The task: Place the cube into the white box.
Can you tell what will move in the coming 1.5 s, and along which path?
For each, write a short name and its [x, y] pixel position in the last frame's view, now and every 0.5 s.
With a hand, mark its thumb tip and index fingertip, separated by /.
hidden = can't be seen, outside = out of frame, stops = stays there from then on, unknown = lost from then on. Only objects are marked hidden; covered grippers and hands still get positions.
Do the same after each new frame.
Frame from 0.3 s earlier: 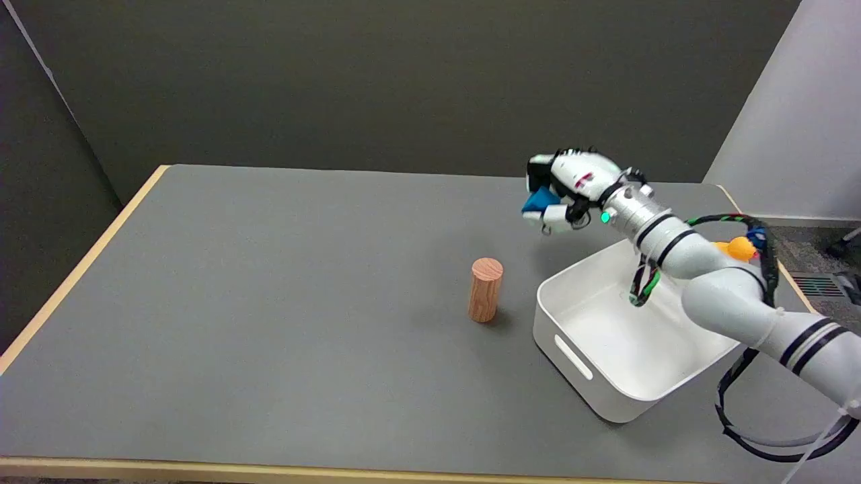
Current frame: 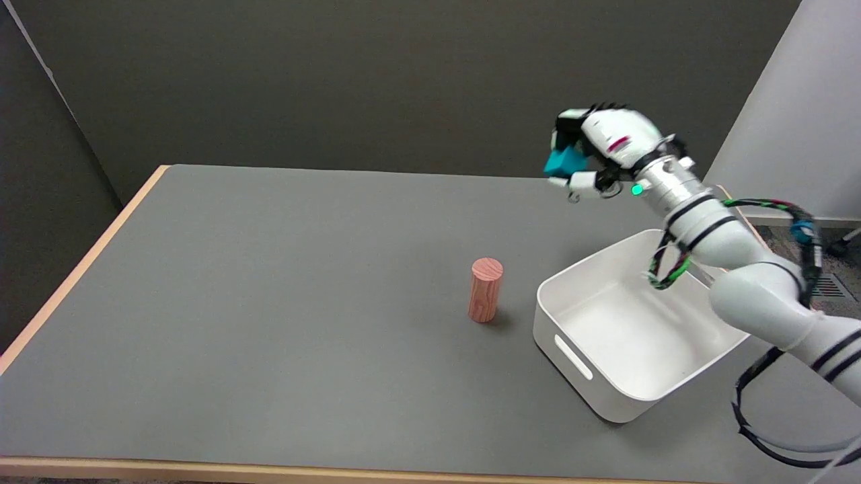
blue cube: [565, 164] [661, 132] [708, 188] [687, 274]
white robot hand: [552, 179]/[561, 147] [638, 148]/[663, 112] [683, 202]/[710, 168] [669, 284]/[690, 257]

